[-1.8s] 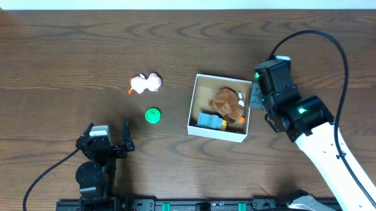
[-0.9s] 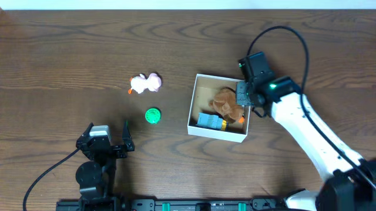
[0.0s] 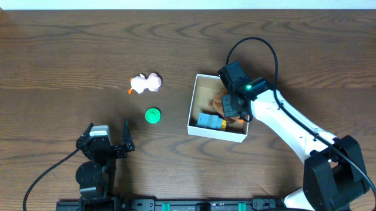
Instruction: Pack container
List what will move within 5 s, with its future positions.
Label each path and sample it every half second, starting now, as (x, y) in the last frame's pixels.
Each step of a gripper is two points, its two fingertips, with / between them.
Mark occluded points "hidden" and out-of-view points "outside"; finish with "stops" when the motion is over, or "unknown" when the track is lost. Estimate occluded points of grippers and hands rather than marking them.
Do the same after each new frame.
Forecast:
robot's left gripper: (96, 121)/(128, 121) (96, 121)/(128, 121) (96, 121)/(128, 121) (96, 121)/(128, 121) (96, 121)/(128, 121) (101, 119)/(132, 121) (111, 113)/(142, 121) (124, 81)/(151, 79) (132, 90)/(154, 75) (138, 87)/(156, 67) (144, 89)/(155, 74)
robot's right gripper: (237, 107)/(237, 107) (234, 106)/(234, 106) (247, 89)/(247, 89) (279, 82)/(309, 90) (282, 82)/(313, 91) stops

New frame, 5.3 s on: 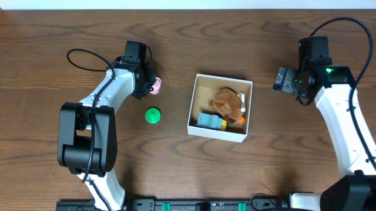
pink and white duck toy: (146, 86) (149, 84) (164, 79) hidden hidden hidden hidden (203, 102) stops
robot's left gripper: (149, 84)/(152, 80) (148, 73)/(149, 72) (172, 75)/(173, 74) (215, 104)/(215, 104) (207, 102)/(208, 102) (197, 96)/(216, 107) (174, 91)/(196, 100) (131, 100)/(162, 103) (142, 106)/(170, 107) (141, 112)/(167, 112) (146, 113)/(164, 114)

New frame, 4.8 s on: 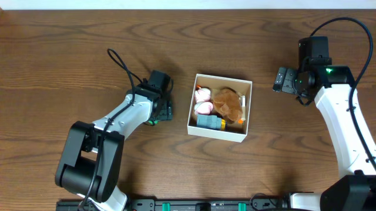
green round toy: (153, 115) hidden hidden hidden hidden hidden (209, 113) hidden hidden (200, 118) (200, 118)
robot's left gripper: (144, 112)/(167, 112) (147, 115)/(162, 115) (148, 115)/(161, 116) (150, 100)/(163, 100) (179, 106)/(193, 109) (208, 113)/(220, 119) (207, 113)/(219, 120) (201, 113)/(216, 121) (201, 108)/(219, 118) (173, 97)/(198, 106) (119, 90)/(151, 87)

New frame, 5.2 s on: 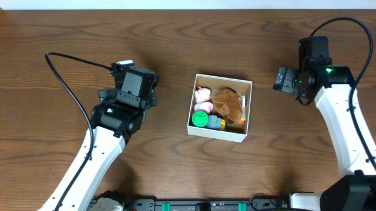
robot's right gripper: (282, 82)/(313, 90) (282, 82)/(313, 90) (282, 82)/(313, 90) (290, 75)/(323, 86) (333, 93)/(374, 108) (354, 160)/outside (332, 143)/(370, 152) (299, 110)/(330, 118) (287, 113)/(318, 118) (282, 116)/(313, 119) (282, 116)/(313, 119)

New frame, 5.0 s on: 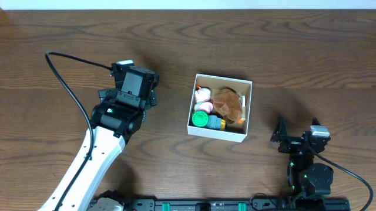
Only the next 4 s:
robot's left gripper: (115, 90)/(147, 86) (108, 89)/(142, 83) (41, 147)/(79, 137) (63, 146)/(93, 131) (89, 124)/(115, 113) (92, 122)/(121, 114) (89, 122)/(117, 113) stops

